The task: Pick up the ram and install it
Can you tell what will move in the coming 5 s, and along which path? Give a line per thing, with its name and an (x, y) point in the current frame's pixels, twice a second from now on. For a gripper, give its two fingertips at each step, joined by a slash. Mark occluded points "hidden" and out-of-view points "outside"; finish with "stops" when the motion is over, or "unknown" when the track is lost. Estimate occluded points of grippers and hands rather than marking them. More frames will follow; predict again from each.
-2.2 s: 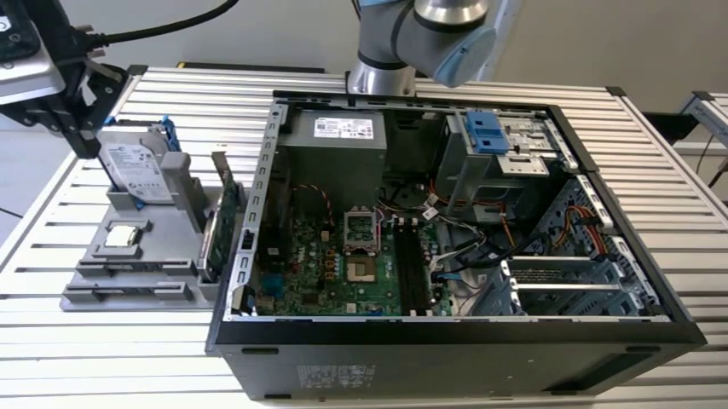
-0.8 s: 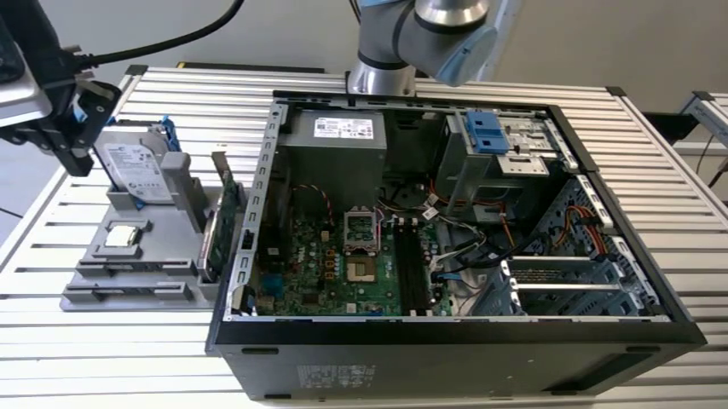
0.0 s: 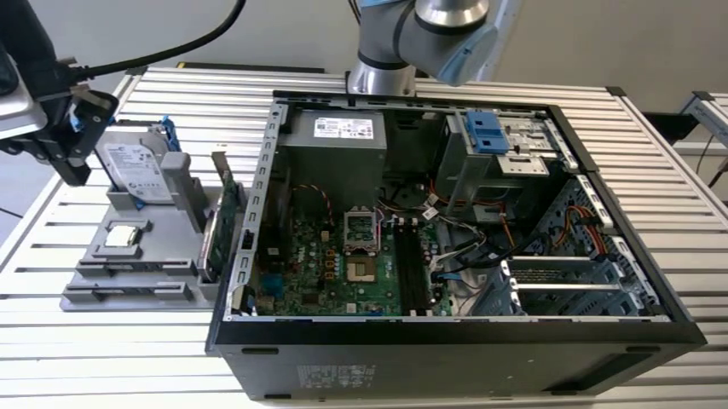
gripper: (80, 178)/(80, 178) (79, 183)/(79, 183) (78, 187)/(78, 187) (77, 190)/(77, 190) stops

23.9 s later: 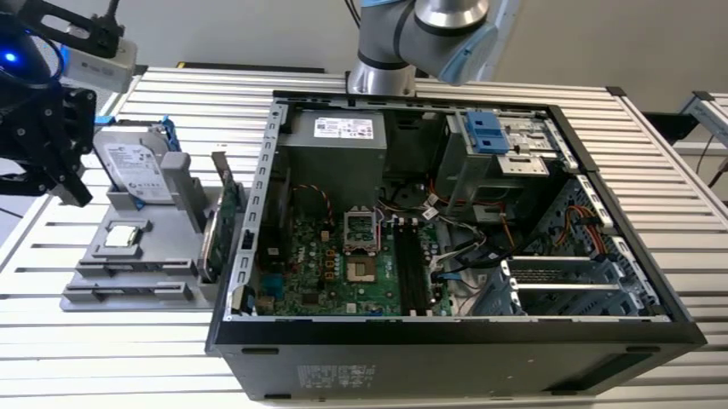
gripper: (79, 200)/(79, 200) (79, 200)/(79, 200) (79, 201)/(79, 201) (79, 201)/(79, 201) (78, 201)/(78, 201) (78, 201)/(78, 201) (78, 201)/(78, 201) (86, 161)/(55, 229) stops

